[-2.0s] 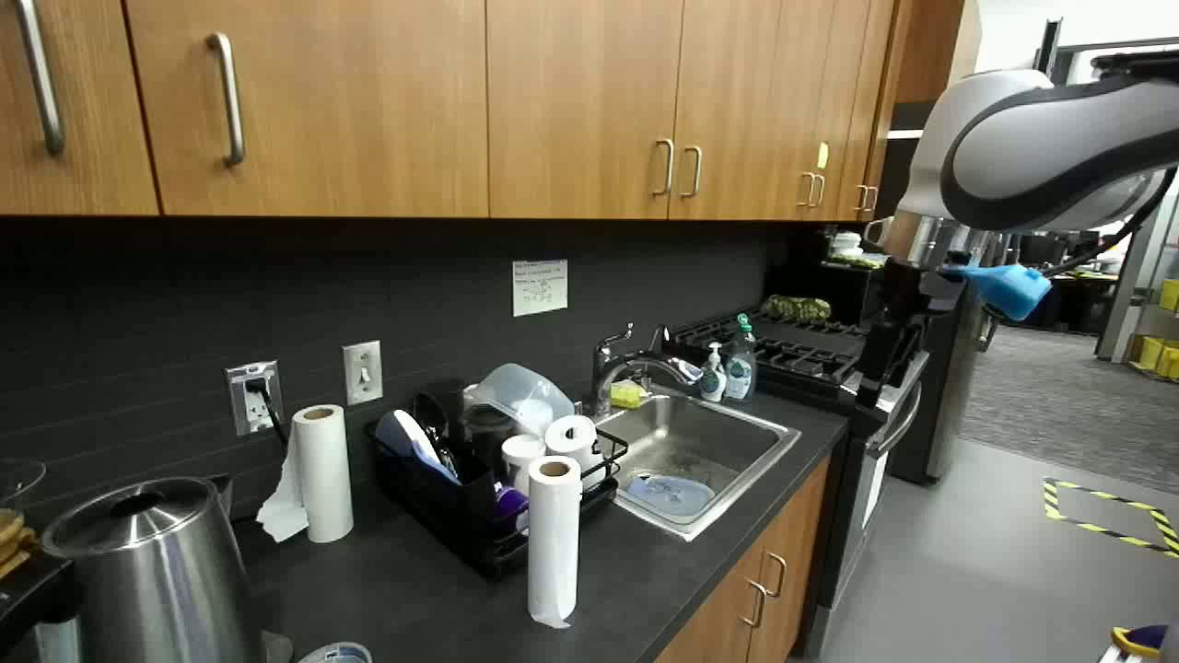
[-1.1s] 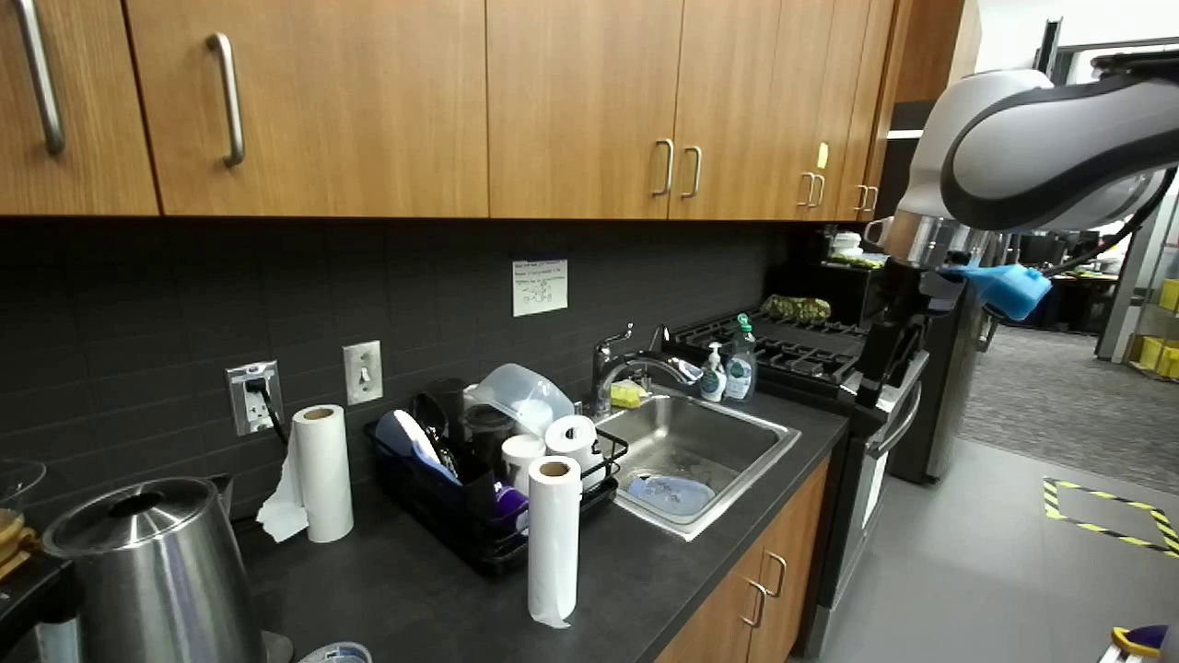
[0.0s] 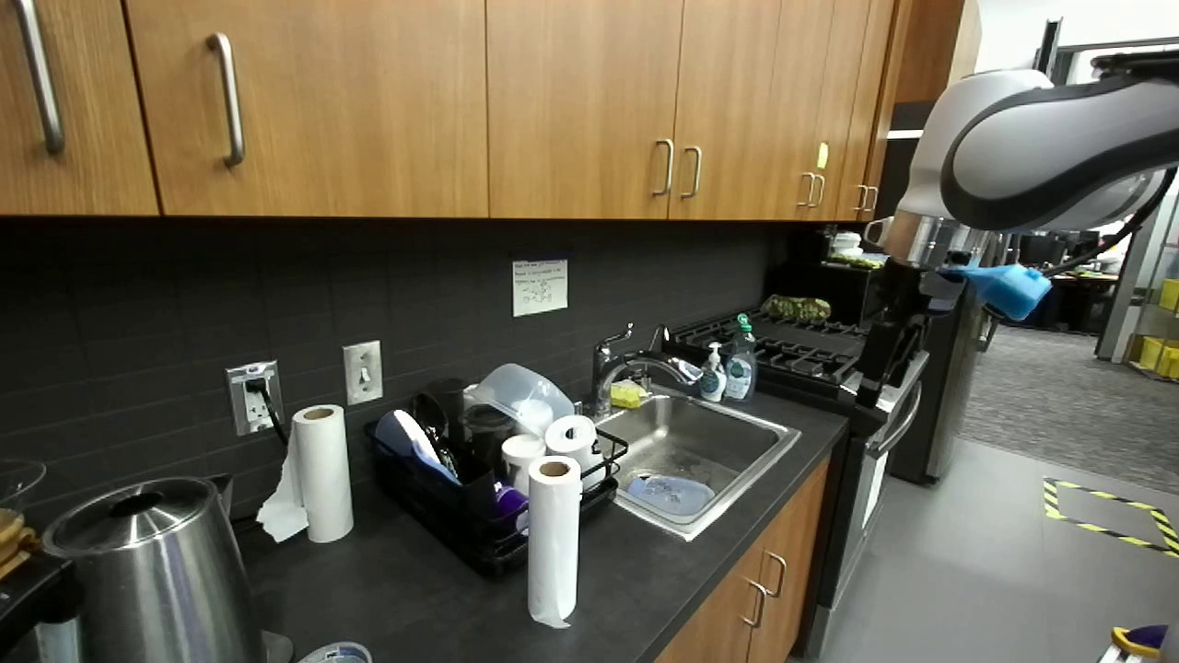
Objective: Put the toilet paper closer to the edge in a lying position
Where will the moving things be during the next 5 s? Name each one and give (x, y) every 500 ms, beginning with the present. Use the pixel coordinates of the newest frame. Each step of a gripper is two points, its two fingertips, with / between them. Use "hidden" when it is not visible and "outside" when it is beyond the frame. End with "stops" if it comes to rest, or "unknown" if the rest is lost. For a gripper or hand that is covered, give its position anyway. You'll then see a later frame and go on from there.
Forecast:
gripper: (888, 388)/(864, 408) (888, 388)/(864, 408) (900, 376)/(873, 393) (870, 351)/(848, 372) (832, 344)/(817, 369) (752, 322)/(737, 352) (719, 332)/(702, 363) (704, 334)/(686, 364) (670, 346)/(652, 378) (635, 370)/(612, 403) (608, 380)/(581, 414)

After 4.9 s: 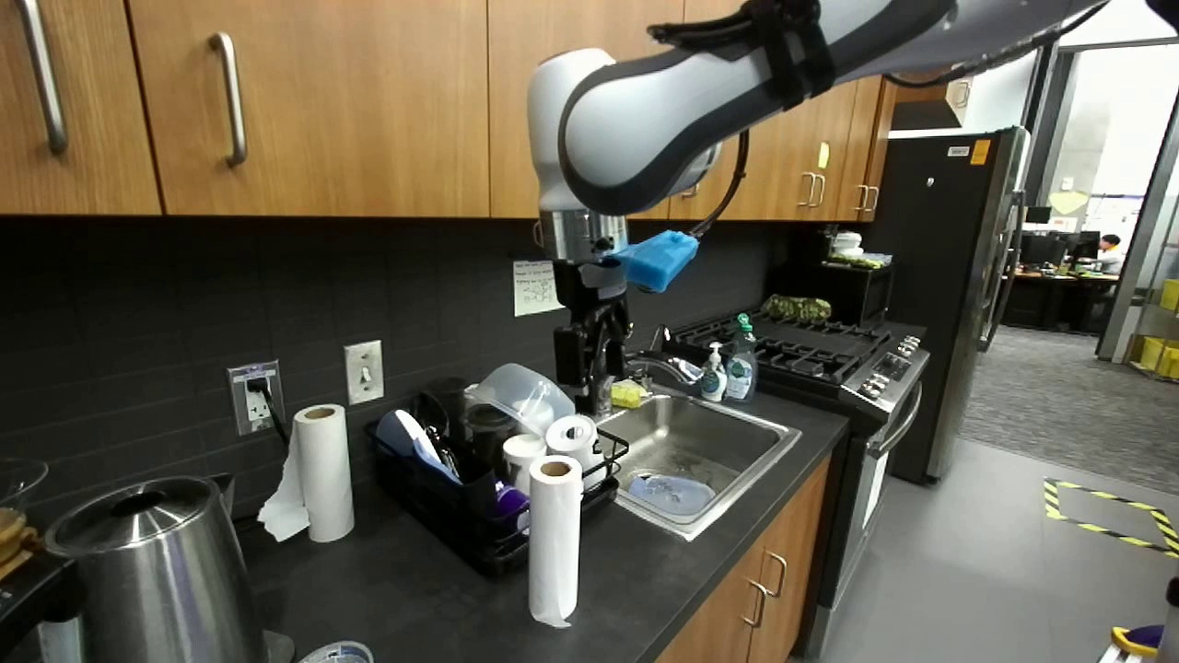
gripper: (615, 379)/(588, 413) (595, 383)/(566, 418) (596, 383)/(564, 416) (606, 385)/(571, 417) (606, 388)/(571, 420) (606, 391)/(571, 423) (592, 396)/(556, 426) (580, 412)/(545, 443) (597, 413)/(561, 442) (597, 419)/(561, 451) (605, 436)/(569, 470)

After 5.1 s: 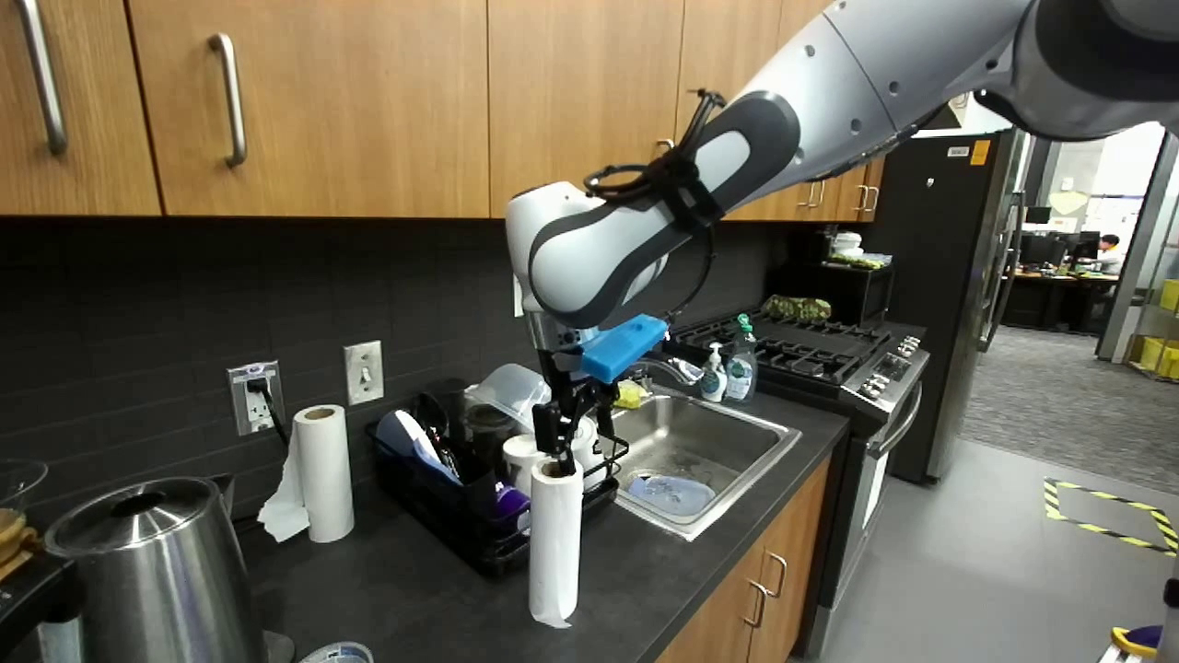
white paper towel roll: (554, 540) (552, 540) (543, 538) (543, 538) (544, 540) (545, 541) (545, 541) (544, 541) (535, 541) stops
gripper: (606, 438)/(571, 473) (600, 435)/(565, 472) (584, 432)/(550, 469) (585, 432)/(550, 469) (588, 432)/(553, 469) (588, 432)/(553, 469) (588, 436)/(554, 473) (580, 449)/(545, 486) (561, 449)/(529, 492) (547, 451)/(519, 502) (553, 449)/(524, 502)

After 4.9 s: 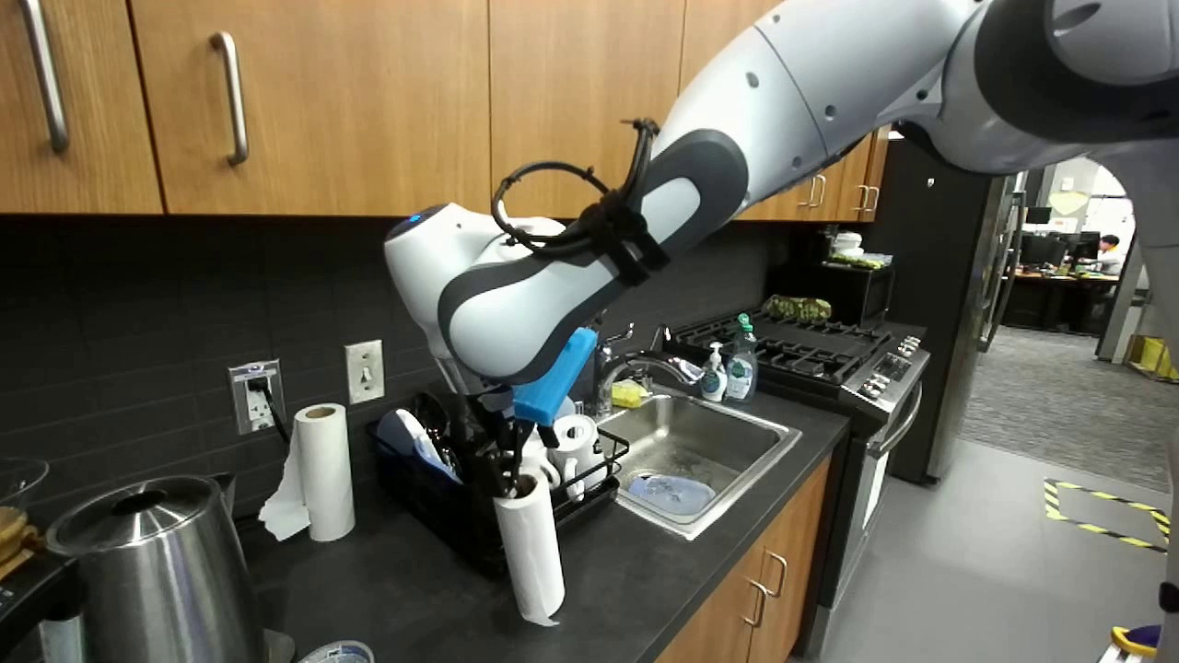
white paper towel roll: (531, 543) (534, 540) (540, 538) (531, 541) (509, 556) (492, 577) (486, 602) (481, 627) stops
gripper: (552, 450)/(524, 502) (550, 456)/(530, 492) (552, 468)/(546, 480) (539, 473)/(532, 486) (505, 494)/(494, 508) (468, 534)/(457, 551) (440, 572)/(428, 591) (438, 559)/(409, 609) (439, 532)/(389, 615) (417, 513)/(351, 581) (453, 491)/(387, 540)

